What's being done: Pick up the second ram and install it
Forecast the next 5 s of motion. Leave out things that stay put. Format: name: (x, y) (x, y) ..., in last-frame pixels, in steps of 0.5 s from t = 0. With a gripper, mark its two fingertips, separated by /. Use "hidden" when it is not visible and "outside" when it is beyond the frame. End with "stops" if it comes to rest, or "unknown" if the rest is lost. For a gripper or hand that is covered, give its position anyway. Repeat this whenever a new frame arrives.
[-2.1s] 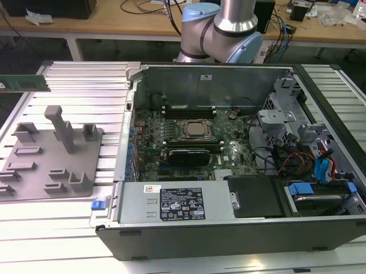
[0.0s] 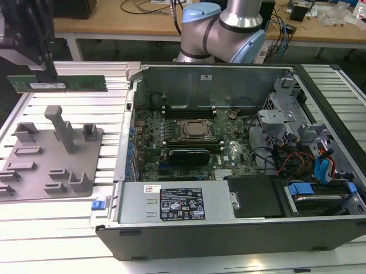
green RAM stick: (57, 83) (84, 84) (111, 85) (129, 88) (146, 91) (162, 94) (178, 97) (188, 101) (193, 104) (197, 108) (198, 110)
gripper: (55, 86)/(55, 86) (82, 86)/(82, 86) (104, 87)/(104, 87) (134, 88)/(134, 88) (149, 91)/(149, 91) (164, 95)/(164, 95) (174, 98)/(174, 98) (181, 102)/(181, 102) (188, 107)/(188, 107) (191, 110)/(191, 110) (191, 111)/(191, 111)

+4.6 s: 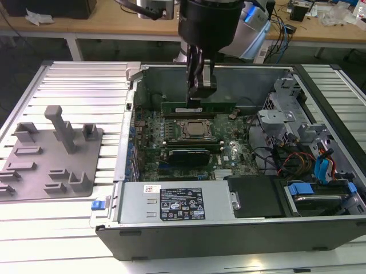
green RAM stick: (198, 108) (198, 110) (197, 112) (196, 115) (196, 115) (195, 115) (195, 115) (195, 114) (194, 117) (194, 124) (194, 126)
gripper: (191, 110)/(191, 110) (191, 112)/(191, 112) (190, 114)/(190, 114) (189, 118)/(189, 118) (188, 118)/(188, 118) (188, 117)/(188, 117) (188, 117)/(188, 117) (188, 117)/(188, 117) (187, 120)/(187, 120) (187, 127)/(187, 127) (187, 129)/(187, 129)

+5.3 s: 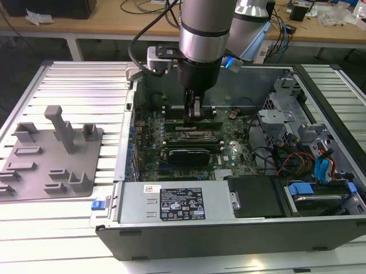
green RAM stick: (193, 127) (193, 128) (194, 129) (194, 130) (194, 132) (194, 134) (195, 136) (195, 138) stops
gripper: (187, 131)/(187, 131) (187, 133)/(187, 133) (187, 134)/(187, 134) (187, 134)/(187, 134) (187, 135)/(187, 135) (188, 136)/(188, 136) (188, 139)/(188, 139) (189, 141)/(189, 141) stops

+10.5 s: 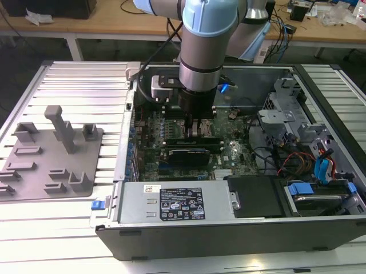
gripper: (186, 146)/(186, 146) (187, 142)/(187, 144) (188, 135)/(188, 138) (197, 135)/(197, 137) (197, 135)/(197, 137) (197, 134)/(198, 136) (197, 134)/(198, 136) (198, 135)/(198, 135) (211, 135)/(211, 135) (216, 135)/(216, 135) (215, 139)/(215, 139)

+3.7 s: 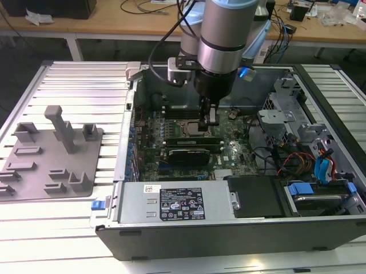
gripper: (203, 135)/(203, 135) (214, 135)/(214, 135) (216, 136)/(216, 136) (215, 140)/(215, 140) (215, 142)/(215, 142) (215, 143)/(215, 143) (215, 143)/(215, 143) (215, 144)/(215, 144) (215, 140)/(215, 140) stops

